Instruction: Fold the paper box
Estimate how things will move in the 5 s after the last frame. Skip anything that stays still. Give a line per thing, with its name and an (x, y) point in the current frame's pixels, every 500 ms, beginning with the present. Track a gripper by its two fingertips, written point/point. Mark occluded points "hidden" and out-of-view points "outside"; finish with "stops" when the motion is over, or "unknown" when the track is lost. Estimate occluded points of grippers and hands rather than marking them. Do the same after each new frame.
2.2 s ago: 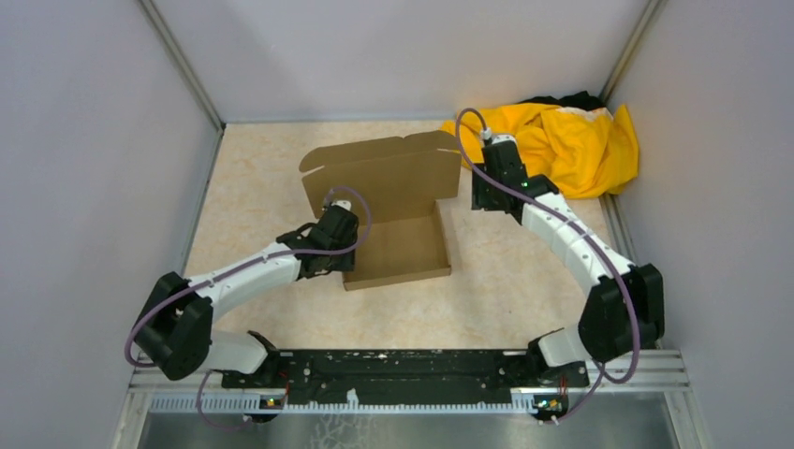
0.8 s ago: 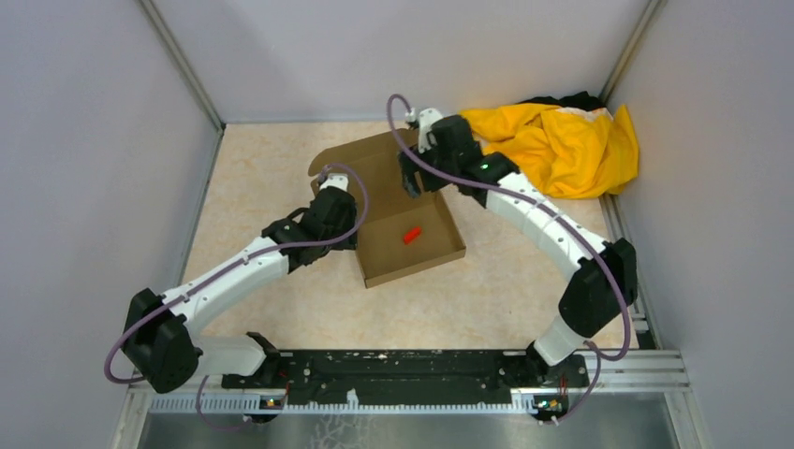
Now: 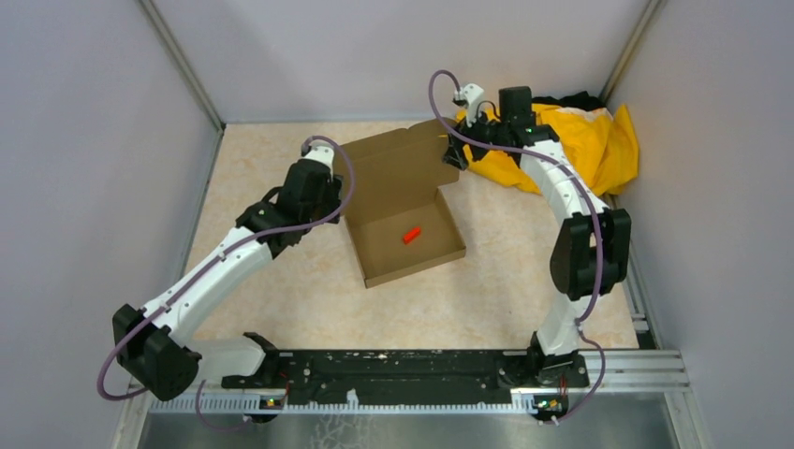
robot's left gripper: (309, 200)/(333, 203) (301, 197)/(326, 201) (303, 196)/(326, 201) (300, 191)/(324, 196) (294, 183)/(318, 189) (303, 170)/(323, 178) (315, 170)/(322, 173) (321, 171)/(323, 172) (324, 171)/(325, 172) (327, 172)/(328, 173) (331, 174)/(331, 174)
robot's right gripper: (443, 158)/(459, 141) (448, 145)/(457, 132) (445, 142)/(451, 132) (441, 146)/(445, 138) (440, 142)/(442, 140) (440, 142)/(442, 140) (441, 142)/(442, 140) (440, 142)/(441, 141) (440, 148)/(440, 148) stops

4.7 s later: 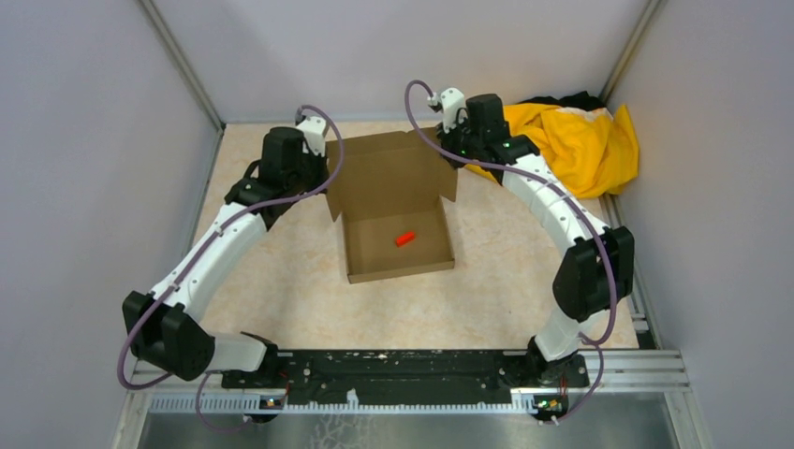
brown cardboard box: (395, 203) (396, 204) (397, 204) (398, 204) (397, 203) (396, 202) (395, 208) (395, 214) (395, 220) (397, 226) (398, 229)
robot's left gripper: (328, 174)/(329, 174) (334, 175)/(334, 175) (340, 173)/(340, 173) (341, 169)/(341, 169) (342, 167)/(342, 167) (342, 165)/(342, 164) (341, 174)/(341, 174) (341, 182)/(341, 182) (340, 191)/(340, 191) (342, 200)/(342, 200) (342, 213)/(342, 213)
robot's right gripper: (441, 154)/(441, 154) (444, 152)/(444, 152) (450, 155)/(450, 155) (450, 157)/(450, 157) (451, 158)/(451, 158) (450, 159)/(450, 159) (449, 166)/(449, 166) (450, 174)/(450, 174) (451, 181)/(451, 181) (454, 190)/(454, 190) (454, 199)/(454, 199)

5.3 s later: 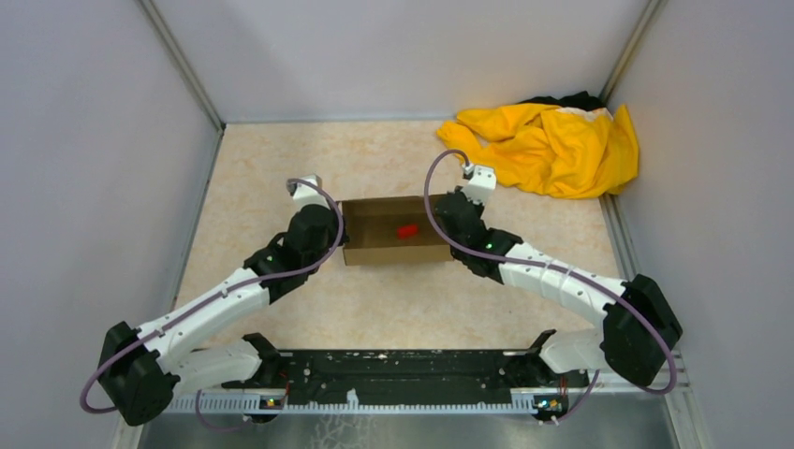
robot's left gripper: (342, 218)/(342, 218) (343, 238)/(343, 238) (333, 259)/(335, 259) (327, 266)/(331, 265) (303, 262)/(314, 256) (309, 213)/(346, 207) (330, 218)/(341, 218) (335, 248)/(344, 248) (339, 256)/(348, 255) (334, 242)/(350, 241) (322, 250)/(353, 248)
robot's right gripper: (453, 205)/(453, 205) (454, 222)/(454, 222) (452, 240)/(464, 242) (459, 245)/(473, 247) (476, 249)/(507, 256) (458, 187)/(487, 188) (434, 212)/(444, 210) (431, 244)/(438, 242) (437, 253)/(443, 251) (431, 245)/(444, 242) (429, 239)/(456, 238)

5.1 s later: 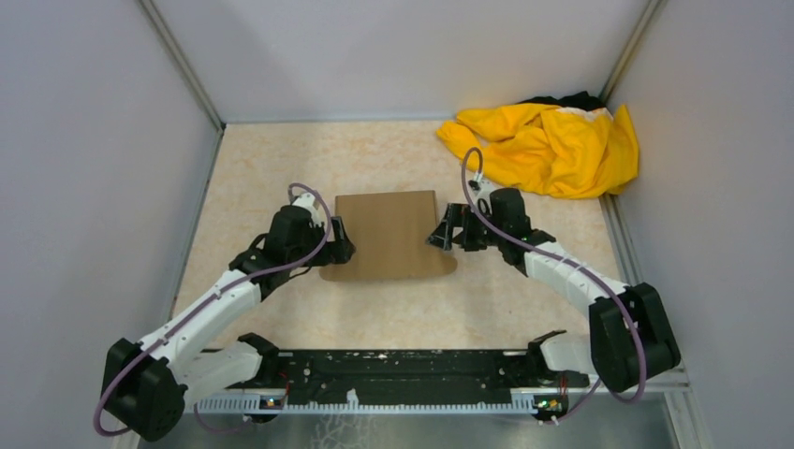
brown cardboard box: (387, 236) (387, 236) (387, 236) (388, 233) (389, 231) (390, 228) (389, 229) (389, 230) (389, 228) (390, 222) (391, 215)
robot's left gripper: (322, 249)/(353, 247) (329, 249)/(357, 246) (333, 253)/(361, 250) (336, 255)/(363, 252) (336, 246)/(363, 243) (333, 223)/(362, 218) (335, 227)/(363, 220) (334, 231)/(362, 218) (332, 224)/(356, 206) (331, 207)/(352, 186) (333, 203)/(353, 184)
robot's right gripper: (428, 239)/(452, 239) (423, 236)/(443, 239) (420, 236)/(440, 240) (420, 236)/(439, 240) (423, 225)/(442, 228) (427, 222)/(445, 230) (429, 216)/(448, 230) (428, 212)/(447, 230) (427, 194)/(442, 216) (427, 177)/(440, 200) (433, 169)/(444, 191)

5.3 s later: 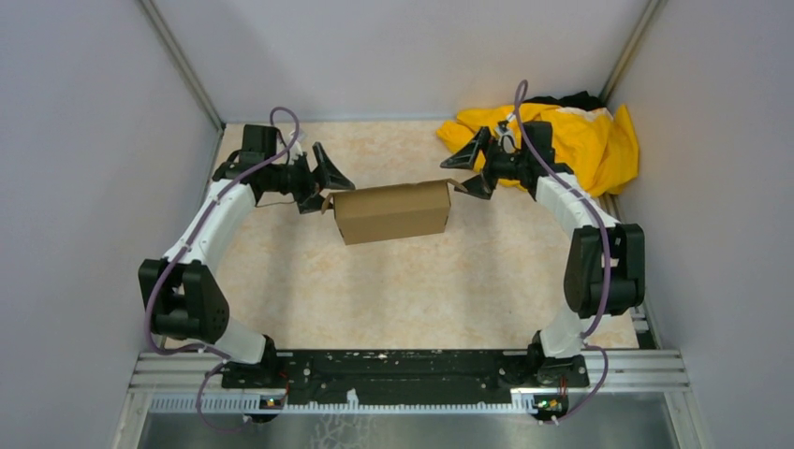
robot's left gripper: (334, 204)/(353, 186) (329, 198)/(347, 179) (326, 185)/(342, 166) (292, 163)/(318, 151) (283, 150)/(312, 146) (300, 137)/(326, 140) (315, 162)/(345, 173) (315, 164)/(346, 182) (315, 163)/(344, 182) (306, 164)/(333, 180) (305, 168)/(328, 182)
robot's right gripper: (442, 165)/(454, 187) (449, 162)/(462, 183) (470, 146)/(497, 143) (474, 160)/(496, 153) (465, 128)/(494, 128) (450, 131)/(483, 126) (466, 174)/(492, 165) (456, 175)/(473, 164) (449, 173)/(463, 162) (446, 164)/(457, 155) (445, 167)/(455, 158)

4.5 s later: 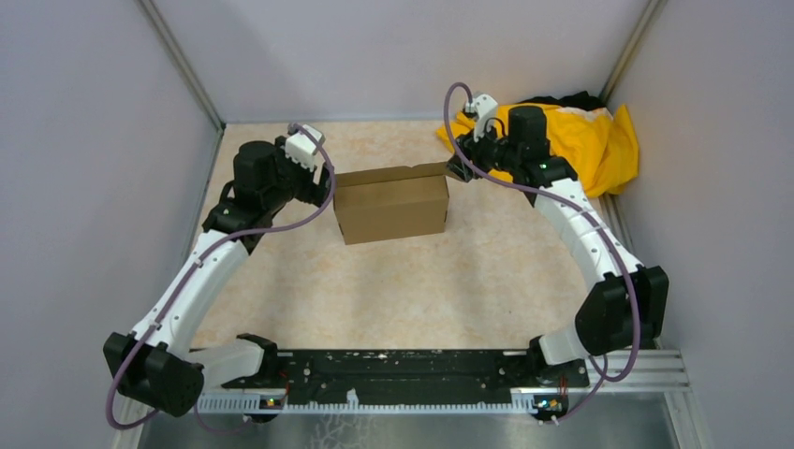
robot's left gripper: (306, 164)/(334, 180) (306, 168)/(329, 182) (305, 169)/(326, 180) (307, 171)/(325, 181) (309, 172)/(324, 181) (313, 175)/(325, 182) (322, 177)/(323, 178) (327, 175)/(328, 176) (330, 178)/(332, 178) stops
robot's right gripper: (446, 164)/(457, 155) (445, 167)/(455, 158) (445, 168)/(453, 161) (446, 168)/(453, 162) (450, 166)/(455, 161) (450, 165)/(455, 162) (449, 166)/(453, 163) (445, 172)/(446, 172) stops

